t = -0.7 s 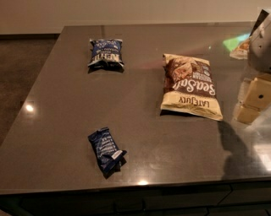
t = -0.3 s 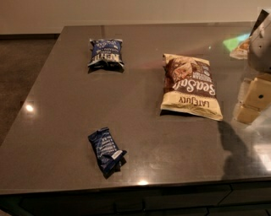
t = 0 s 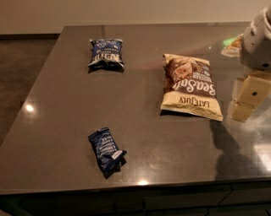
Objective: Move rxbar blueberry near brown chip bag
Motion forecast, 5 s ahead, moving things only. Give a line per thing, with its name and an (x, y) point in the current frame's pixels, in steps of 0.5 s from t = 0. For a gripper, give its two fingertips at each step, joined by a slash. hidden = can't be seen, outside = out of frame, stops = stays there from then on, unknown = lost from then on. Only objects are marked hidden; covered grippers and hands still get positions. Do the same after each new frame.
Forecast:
dark blue RXBAR blueberry bar: (106, 150) (106, 150) (106, 150) (106, 150) (106, 150) (106, 150) (104, 149) (100, 146) (98, 143) (99, 135) (111, 97)
robot gripper: (222, 53)/(232, 122) (185, 56)/(204, 121) (149, 58)/(175, 120) (121, 70)/(153, 128) (102, 89)/(142, 142) (86, 110)/(135, 154) (79, 126)/(126, 161) (76, 138)/(116, 163) (81, 140)/(110, 159) (88, 135)/(108, 149) (103, 96)/(115, 110)

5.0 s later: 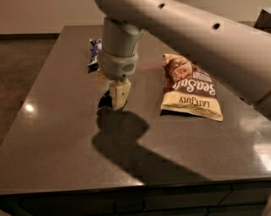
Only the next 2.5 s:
dark blue RXBAR blueberry bar: (111, 97) (124, 80) (137, 76) (150, 78) (152, 80) (144, 87)
robot gripper: (103, 96)/(115, 110) (117, 77)/(128, 91) (131, 72)/(140, 86) (145, 74)/(153, 88) (146, 76)/(154, 90) (140, 61)/(159, 97)

